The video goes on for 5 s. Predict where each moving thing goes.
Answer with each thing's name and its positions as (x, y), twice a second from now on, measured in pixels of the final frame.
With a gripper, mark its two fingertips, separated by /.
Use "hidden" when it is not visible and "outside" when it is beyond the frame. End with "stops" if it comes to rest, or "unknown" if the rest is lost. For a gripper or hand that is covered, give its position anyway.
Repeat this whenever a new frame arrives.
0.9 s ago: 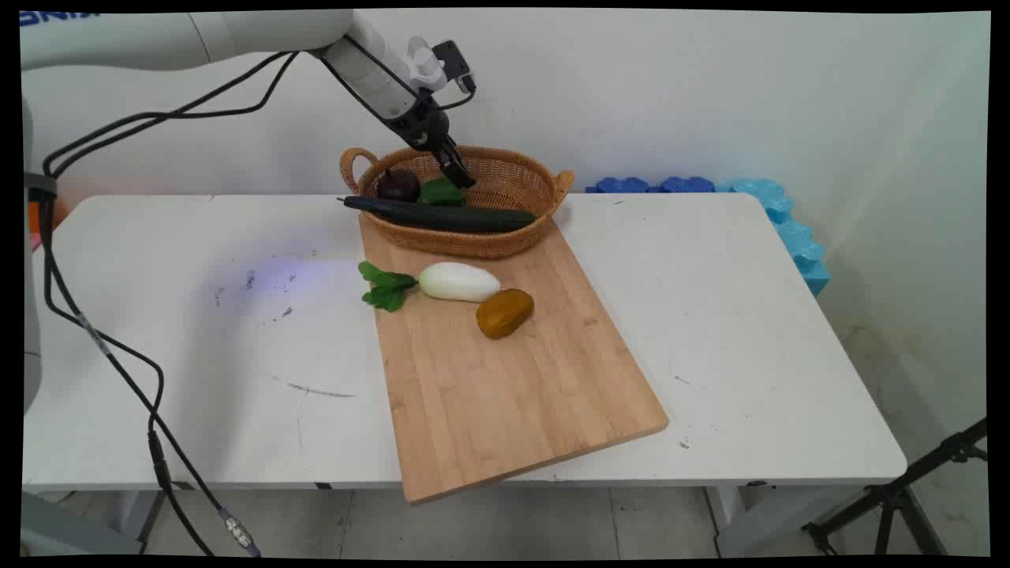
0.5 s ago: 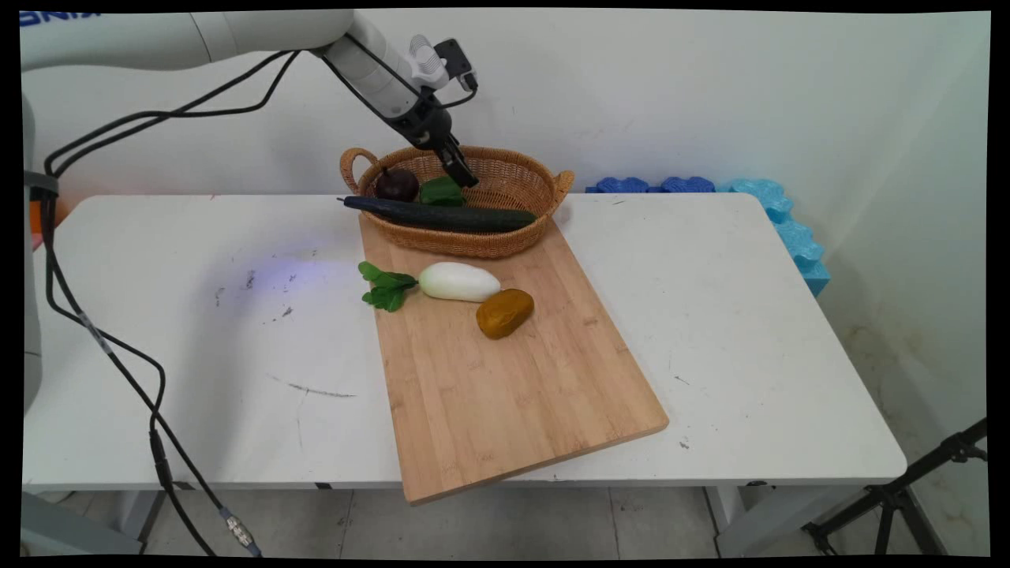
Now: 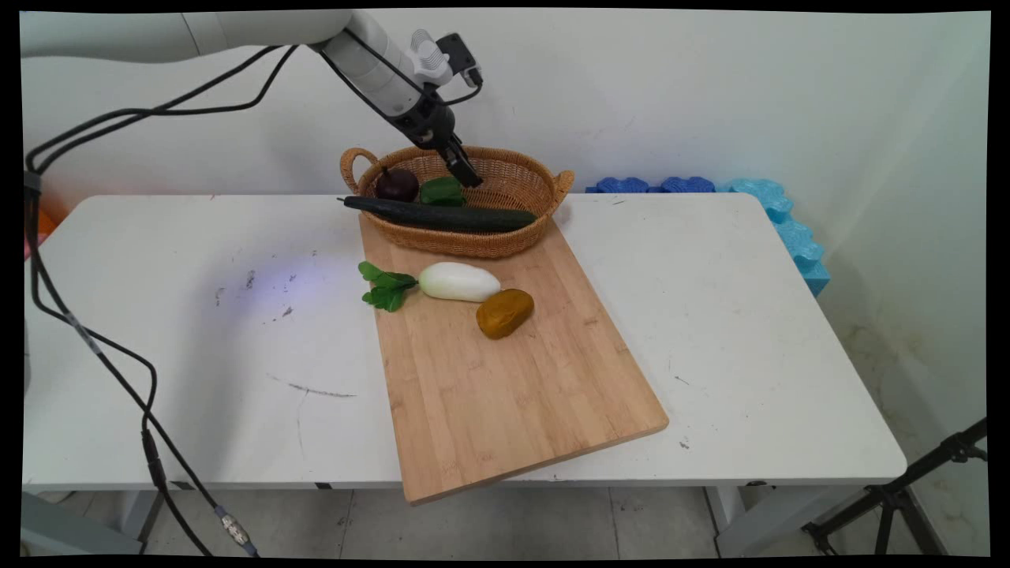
brown potato: (505, 312) (505, 312) (505, 312) (505, 312) (505, 312) (505, 312) (506, 313) (512, 313) (518, 287) (513, 241) (494, 188)
gripper: (475, 185)/(469, 172) (494, 199)/(485, 185) (516, 231)/(505, 212) (530, 272)/(516, 245) (532, 309)/(518, 279) (526, 329)/(512, 298) (520, 334)/(507, 302) (518, 324)/(508, 302) (523, 297)/(514, 278) (518, 250)/(511, 234) (499, 194)/(492, 181)

